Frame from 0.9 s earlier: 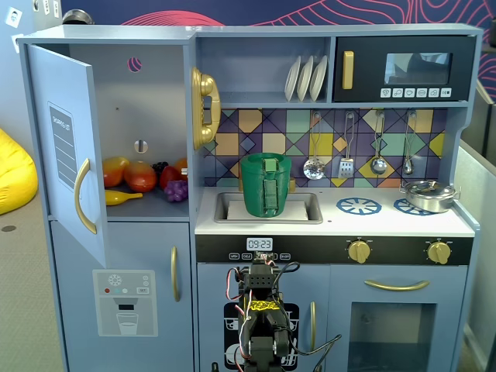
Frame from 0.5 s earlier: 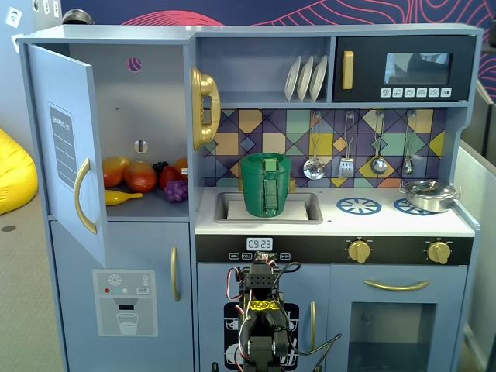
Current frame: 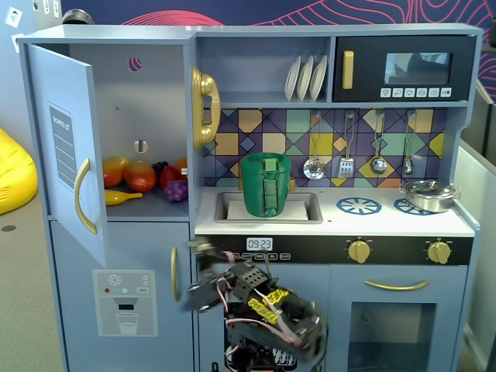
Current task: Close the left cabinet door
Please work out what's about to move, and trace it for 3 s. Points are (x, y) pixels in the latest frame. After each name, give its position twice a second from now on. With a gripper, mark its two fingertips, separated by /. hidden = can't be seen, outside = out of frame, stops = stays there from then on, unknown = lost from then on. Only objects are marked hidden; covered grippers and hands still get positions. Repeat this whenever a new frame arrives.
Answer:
blue cabinet door with gold handle: (65, 149) (65, 149) (69, 148) (88, 144) (104, 136) (111, 133) (111, 133)
black robot gripper: (185, 308)/(187, 298) (82, 309)/(84, 299) (37, 275)/(40, 263) (68, 249)/(72, 239) (121, 243)/(127, 234) (213, 266)/(214, 257) (260, 281)/(260, 273)

